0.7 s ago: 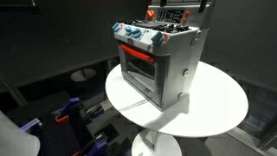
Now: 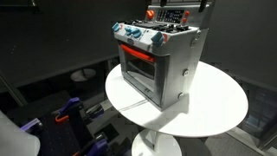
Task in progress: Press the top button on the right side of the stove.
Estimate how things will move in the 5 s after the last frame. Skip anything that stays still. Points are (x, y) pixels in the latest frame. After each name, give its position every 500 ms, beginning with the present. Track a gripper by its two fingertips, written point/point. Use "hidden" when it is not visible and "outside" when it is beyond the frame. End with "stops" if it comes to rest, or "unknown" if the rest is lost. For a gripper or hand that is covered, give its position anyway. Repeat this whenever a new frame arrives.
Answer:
black robot gripper: (162, 7)/(200, 12) (164, 5)/(198, 7) (167, 3)/(196, 2) (173, 7)/(199, 7) (180, 9)/(203, 7) (184, 11)/(207, 9) (184, 13)/(206, 12) (183, 14)/(204, 12) (183, 13)/(204, 11) (185, 13)/(205, 12) (180, 11)/(202, 9)

